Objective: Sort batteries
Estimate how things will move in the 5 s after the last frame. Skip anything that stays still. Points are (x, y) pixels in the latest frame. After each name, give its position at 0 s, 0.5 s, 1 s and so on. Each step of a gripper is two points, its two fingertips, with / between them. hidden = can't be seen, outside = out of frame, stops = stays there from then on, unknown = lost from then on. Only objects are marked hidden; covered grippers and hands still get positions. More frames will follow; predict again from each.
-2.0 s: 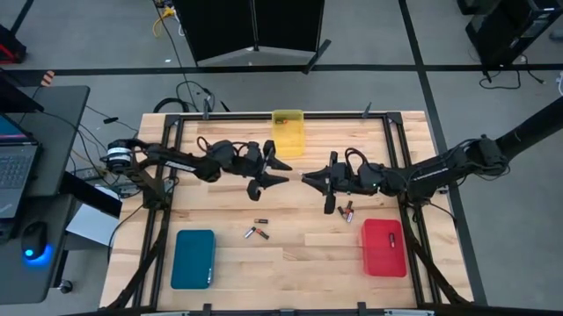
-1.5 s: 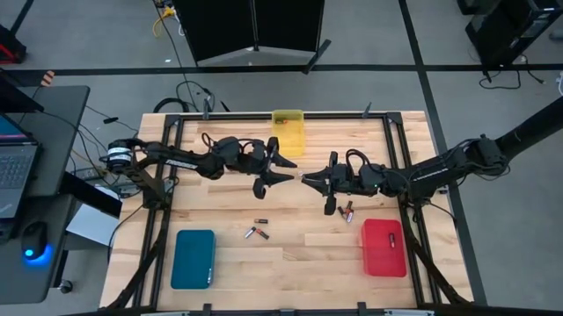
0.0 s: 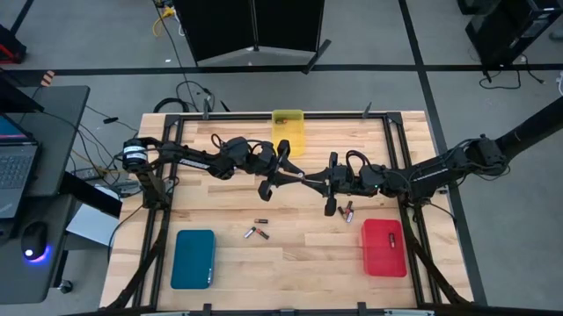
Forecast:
silver battery: (301, 176) (301, 176) (301, 176) (302, 175) (302, 176) (303, 172) (284, 186) hidden hidden hidden hidden
robot's left gripper: (304, 174)/(301, 180) (304, 174)/(301, 182) (304, 174)/(301, 182) (306, 171)/(302, 180) (309, 175)/(305, 183) (307, 175)/(305, 178) (287, 187)/(285, 190) (244, 215)/(243, 218) (203, 244)/(203, 247) (201, 248)/(201, 251) (200, 249)/(200, 253)
robot's right gripper: (302, 180)/(303, 177) (302, 180)/(303, 177) (302, 180)/(303, 176) (302, 179)/(303, 175) (302, 179)/(303, 176) (302, 177)/(304, 170) (303, 175)/(306, 167) (307, 170)/(308, 169) stops

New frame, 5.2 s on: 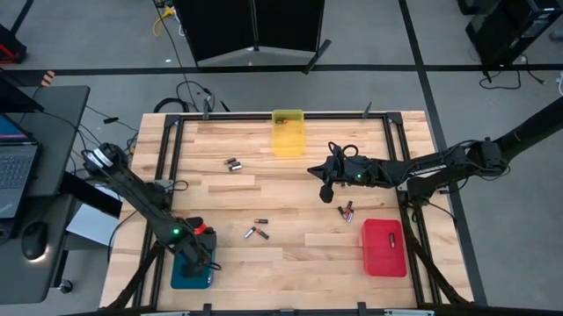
black battery: (261, 221) (261, 221) (261, 221) (261, 221) (261, 221) (261, 221) (261, 221) (261, 221) (261, 221) (261, 221) (274, 210)
robot's left gripper: (200, 250)/(200, 254) (201, 250)/(200, 254) (198, 247)/(198, 257) (200, 249)/(199, 258) (220, 243)/(220, 243) (242, 227)/(242, 227) (248, 220)/(248, 220) (249, 216)/(249, 216) (251, 212)/(251, 212) (252, 208)/(252, 208) (259, 201)/(259, 201)
robot's right gripper: (308, 170)/(308, 170) (308, 171)/(308, 170) (307, 171)/(308, 168) (307, 171)/(308, 167) (305, 173)/(306, 170) (288, 195)/(289, 193) (268, 219)/(268, 212) (266, 224)/(267, 215) (263, 227)/(263, 219) (264, 222)/(265, 219) (279, 211)/(279, 208)

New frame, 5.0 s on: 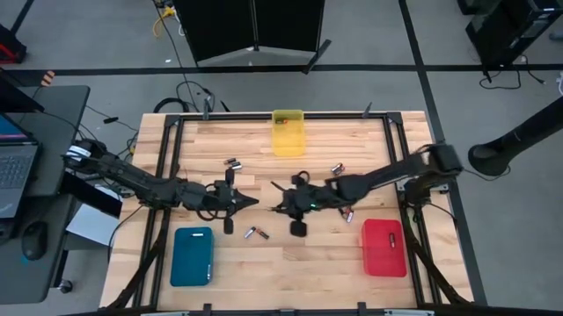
black battery: (274, 210) hidden hidden hidden hidden hidden hidden (378, 237) stops
robot's left gripper: (259, 201)/(259, 201) (261, 188)/(261, 189) (261, 183)/(261, 183) (261, 176)/(261, 176) (261, 179)/(261, 179) (261, 183)/(261, 183) (261, 184)/(261, 184) (260, 186)/(260, 186) stops
robot's right gripper: (279, 211)/(279, 208) (331, 229)/(332, 226) (378, 237)/(381, 235) (385, 238)/(388, 237) (380, 239)/(384, 238) (381, 249)/(388, 246) (372, 243)/(380, 237) (347, 213)/(348, 203) (349, 206)/(343, 199) (357, 205)/(350, 198) (354, 206)/(348, 201)

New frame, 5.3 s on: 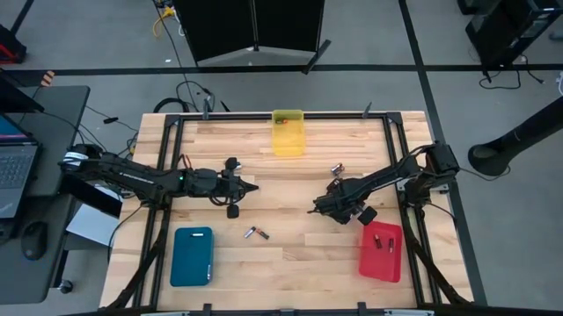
black battery: (377, 241) (373, 240) (368, 239) stops
black battery: (391, 245) (380, 245) (369, 244) stops
robot's left gripper: (258, 187)/(258, 188) (258, 187)/(258, 188) (258, 187)/(258, 188) (263, 187)/(263, 187) (271, 183)/(271, 184) (270, 172)/(270, 172) (270, 172)/(270, 173) (270, 174)/(270, 174) (270, 174)/(270, 174) (270, 174)/(270, 175) (266, 167)/(266, 167)
robot's right gripper: (352, 205)/(349, 202) (352, 204)/(349, 202) (354, 201)/(352, 199) (338, 187)/(337, 183) (310, 150)/(311, 147) (295, 119)/(295, 116) (293, 126)/(293, 123) (295, 126)/(294, 124) (297, 130)/(296, 127) (296, 130)/(295, 124) (294, 124)/(294, 119)

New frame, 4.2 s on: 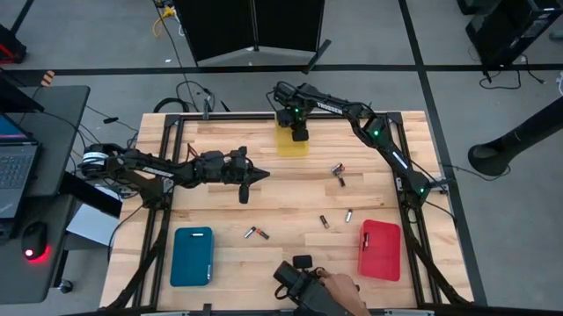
black battery: hidden hidden hidden hidden hidden (230, 162) (230, 162) (230, 162) (230, 159) (236, 149) (258, 151)
robot's left gripper: (270, 174)/(270, 174) (270, 174)/(270, 175) (258, 159)/(258, 159) (242, 158)/(242, 158) (236, 163)/(237, 163) (227, 158)/(230, 161) (227, 159)/(229, 163) (228, 161)/(230, 164) (228, 160)/(229, 162) (234, 151)/(235, 153) (257, 153)/(258, 155)
robot's right gripper: (296, 130)/(296, 127) (292, 126)/(291, 120) (290, 125)/(290, 125) (278, 143)/(278, 143) (293, 158)/(293, 158) (301, 161)/(301, 161) (300, 166)/(300, 166) (300, 166)/(300, 166) (300, 166)/(300, 166) (304, 163)/(304, 163) (306, 166)/(306, 166)

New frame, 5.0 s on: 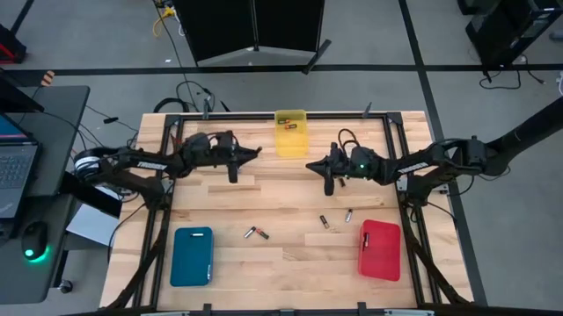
black battery: (258, 151) (281, 159) (292, 162) (299, 163) (308, 167) (310, 166) (306, 161) hidden hidden hidden hidden
robot's left gripper: (257, 153)/(258, 155) (280, 161)/(280, 164) (294, 167)/(294, 169) (298, 163)/(298, 166) (306, 166)/(305, 169) (308, 167)/(308, 170) (308, 163)/(308, 171) (298, 159)/(298, 168) (279, 160)/(280, 169) (273, 160)/(273, 168) (273, 160)/(273, 169)
robot's right gripper: (306, 166)/(306, 166) (303, 164)/(303, 161) (303, 162)/(304, 155) (304, 170)/(303, 162) (304, 171)/(304, 162) (304, 166)/(304, 163) (301, 162)/(301, 159) (324, 188)/(325, 185) (361, 224)/(364, 223) (378, 233)/(382, 233) (372, 240)/(375, 240)

